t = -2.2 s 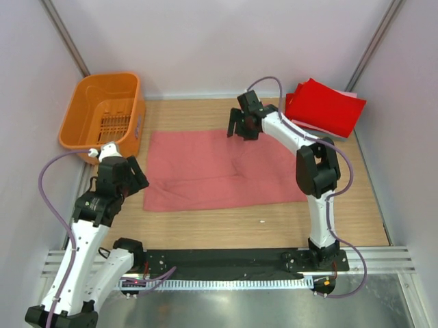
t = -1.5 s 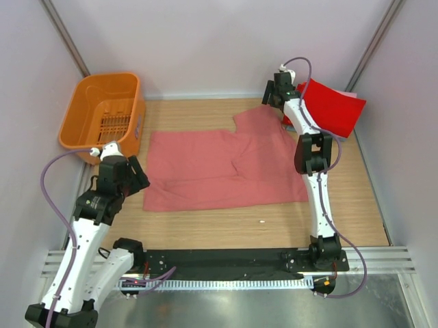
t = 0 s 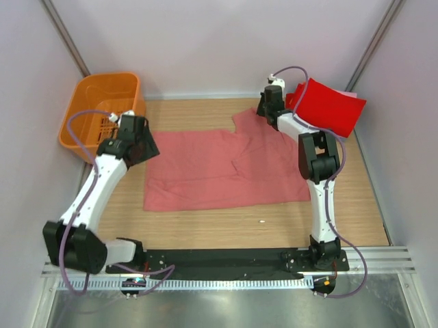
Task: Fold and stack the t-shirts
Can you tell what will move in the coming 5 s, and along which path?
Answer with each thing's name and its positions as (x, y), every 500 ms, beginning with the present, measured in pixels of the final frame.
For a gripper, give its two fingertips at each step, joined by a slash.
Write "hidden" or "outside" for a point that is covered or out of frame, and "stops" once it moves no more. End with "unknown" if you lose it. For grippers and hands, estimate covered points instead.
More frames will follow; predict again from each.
robot's left gripper: (141, 159)/(155, 153) (152, 130)/(166, 124) (154, 132)/(166, 127) (151, 134)/(163, 129) (150, 135)/(162, 130) (148, 134)/(160, 129) (147, 134)/(159, 129) (146, 132)/(158, 127) (144, 128)/(156, 122) (152, 129)/(163, 124) (154, 135)/(165, 130)
robot's right gripper: (261, 108)/(261, 108) (276, 103)/(276, 103) (286, 103)/(286, 103) (285, 103)/(285, 103) stops

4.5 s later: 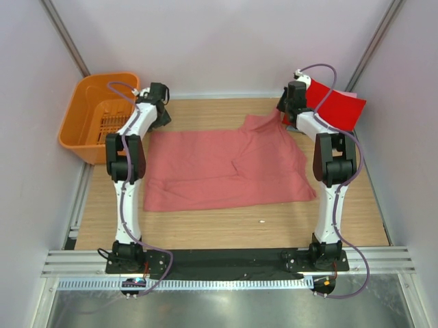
salmon pink t-shirt: (231, 167) (231, 167) (231, 167) (231, 166) (232, 168) (231, 174) (231, 178) (228, 179) stops
robot's left gripper: (152, 131)/(163, 125) (154, 135)/(165, 130) (159, 133)/(159, 133) (159, 136)/(159, 136) (156, 138)/(156, 138) (153, 154)/(153, 154) (153, 161)/(153, 161) (151, 169)/(152, 169) (137, 170)/(155, 165) (143, 174)/(160, 169) (144, 175)/(161, 170)
robot's right gripper: (281, 103)/(281, 103) (282, 102)/(282, 102) (282, 102)/(282, 102) (275, 99)/(275, 99) (281, 95)/(281, 95) (291, 124)/(291, 124) (302, 137)/(302, 137) (307, 148)/(307, 148) (307, 158)/(307, 158) (305, 168)/(305, 168) (304, 175)/(322, 188)

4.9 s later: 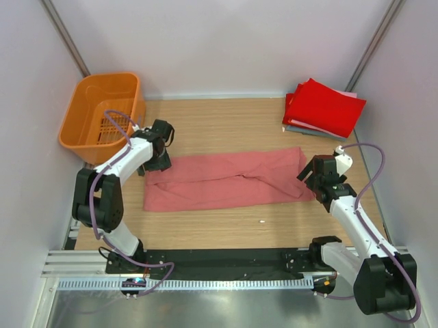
salmon pink t-shirt: (228, 180) (228, 180) (225, 180) (221, 180) (224, 188) (227, 193) stops
robot's left gripper: (144, 175)/(161, 170) (155, 178)/(171, 175) (159, 184)/(175, 182) (174, 201)/(190, 201) (198, 221)/(216, 223) (213, 232)/(234, 236) (179, 194)/(203, 197) (160, 184)/(182, 187) (160, 188)/(182, 191) stops
robot's right gripper: (304, 175)/(321, 187) (291, 171)/(307, 182) (271, 171)/(287, 180) (248, 147)/(264, 153) (225, 133)/(241, 136) (219, 117)/(237, 117) (228, 112)/(243, 112) (210, 136)/(220, 135) (208, 149)/(218, 146) (210, 149)/(218, 147) (214, 148)/(215, 148)

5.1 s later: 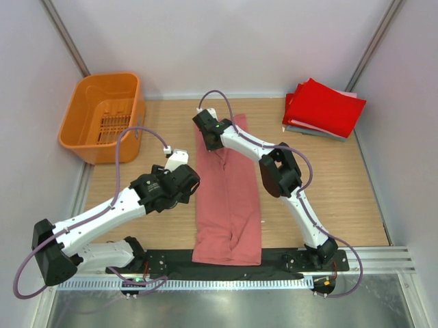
robot's right gripper: (215, 147)/(215, 147) (228, 147)/(229, 147) (240, 159)/(240, 159) (244, 156)/(262, 158) (229, 130)/(241, 131) (237, 139)/(245, 139) (236, 142)/(242, 142) (239, 143)/(239, 143) (239, 144)/(246, 144) (238, 147)/(244, 147) (249, 146)/(249, 146)

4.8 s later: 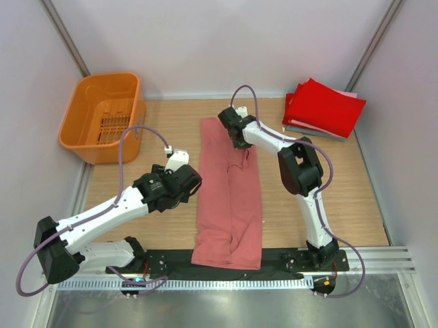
salmon pink t-shirt: (229, 195) (232, 195) (232, 195) (232, 195) (233, 193) (234, 178) (235, 172) stops
robot's left gripper: (158, 187)/(180, 190) (158, 187)/(180, 190) (158, 187)/(180, 190) (158, 187)/(180, 190) (159, 188)/(181, 192) (160, 188)/(181, 193) (162, 190)/(182, 194) (181, 217)/(199, 218) (196, 226)/(211, 225) (201, 225)/(215, 223) (205, 227)/(217, 224)
robot's right gripper: (246, 147)/(247, 147) (262, 150)/(264, 150) (260, 139)/(275, 140) (237, 136)/(250, 138) (231, 132)/(244, 133) (227, 118)/(240, 120) (235, 118)/(250, 120) (262, 162)/(278, 168) (258, 209)/(274, 215) (260, 217)/(276, 221) (260, 232)/(268, 234)

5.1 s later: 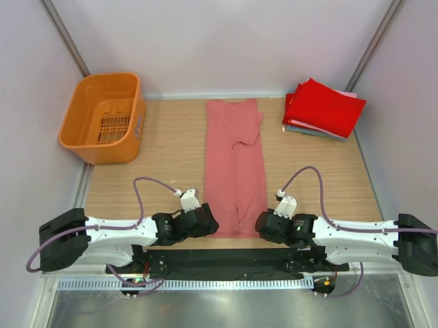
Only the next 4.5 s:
salmon pink t-shirt: (235, 169) (234, 170) (232, 173) (229, 164) (231, 153) (231, 151) (231, 149) stops
robot's left gripper: (206, 227)/(218, 224) (211, 228)/(211, 228) (210, 230)/(210, 230) (200, 217)/(200, 217) (199, 190)/(199, 190) (203, 169)/(203, 169) (203, 161)/(203, 161) (204, 152)/(205, 152) (189, 139)/(205, 135) (195, 152)/(210, 150)
robot's right gripper: (261, 232)/(267, 233) (265, 232)/(265, 232) (261, 231)/(261, 231) (261, 206)/(261, 206) (261, 181)/(261, 181) (262, 161)/(262, 161) (260, 156)/(260, 156) (259, 148)/(259, 148) (256, 124)/(276, 128) (248, 151)/(262, 155)

